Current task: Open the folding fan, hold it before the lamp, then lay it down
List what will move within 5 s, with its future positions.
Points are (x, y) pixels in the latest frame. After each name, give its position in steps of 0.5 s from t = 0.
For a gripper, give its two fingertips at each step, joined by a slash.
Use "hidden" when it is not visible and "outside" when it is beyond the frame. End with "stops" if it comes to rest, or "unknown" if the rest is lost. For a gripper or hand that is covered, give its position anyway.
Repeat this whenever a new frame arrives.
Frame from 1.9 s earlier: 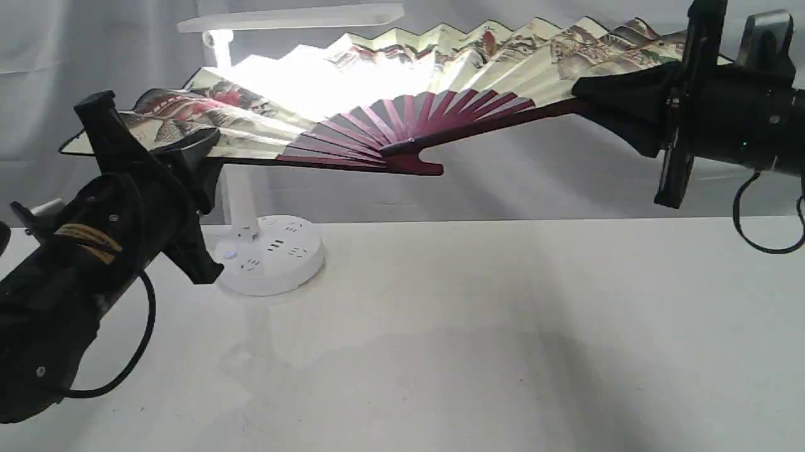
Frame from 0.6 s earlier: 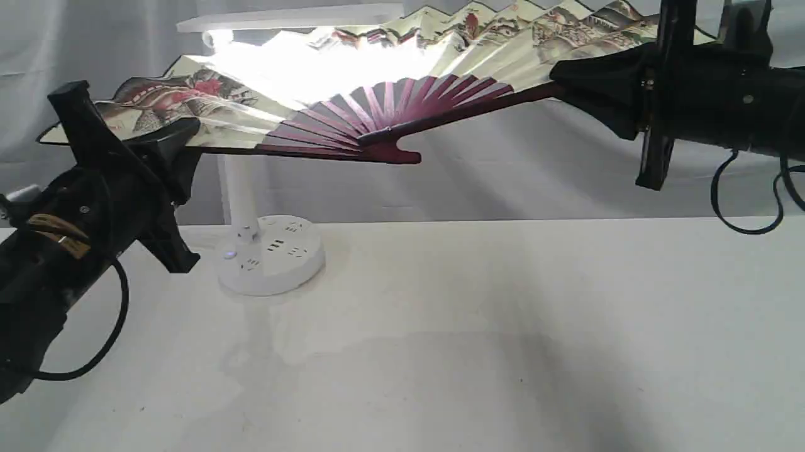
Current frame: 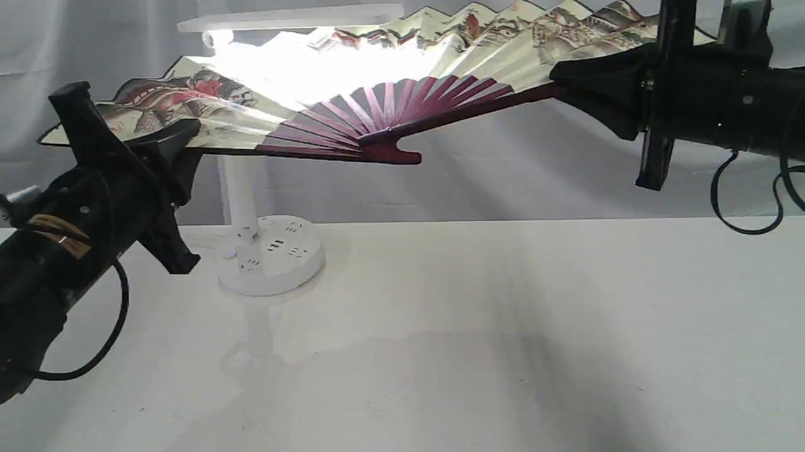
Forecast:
painted paper folding fan: (364, 80) (364, 80) (364, 80) (373, 101) (380, 156) (416, 201) (460, 242) (503, 283) (546, 299) (552, 308) (553, 311)
robot's left gripper: (190, 130)/(188, 125) (190, 130)/(188, 125) (190, 130)/(188, 125) (201, 151)/(199, 147) (208, 199)/(207, 196) (258, 258)/(257, 256) (311, 296)/(311, 293) (347, 298)/(347, 296) (312, 300)/(307, 274) (331, 300)/(327, 265) (354, 315)/(349, 278)
robot's right gripper: (561, 76)/(561, 85) (561, 76)/(561, 85) (561, 76)/(561, 85) (560, 87)/(561, 95) (563, 140)/(564, 149) (609, 220)/(609, 228) (642, 288)/(642, 296) (670, 307)/(670, 315) (693, 325)/(694, 331) (692, 320)/(702, 355) (711, 328)/(736, 373)

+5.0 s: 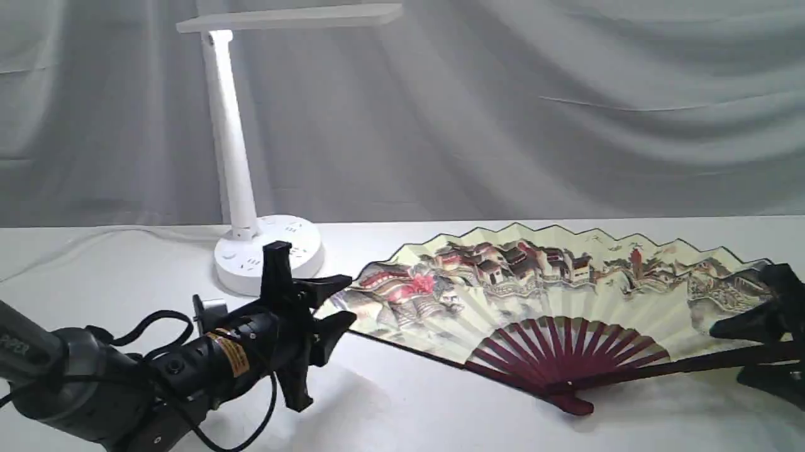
robot's left gripper: (354, 315)/(349, 278) (341, 311)/(345, 275) (215, 268)/(243, 239) (38, 265)/(51, 263) (58, 366)/(58, 366) (29, 404)/(29, 404) (46, 404)/(46, 404) (32, 379)/(33, 379) outside outside outside
robot's right gripper: (711, 328)/(736, 373) (748, 332)/(790, 371) (686, 346)/(731, 367) (716, 373)/(765, 375) (753, 419)/(772, 420) (796, 411)/(796, 411) (804, 381)/(804, 381) (801, 383)/(801, 383) outside outside outside

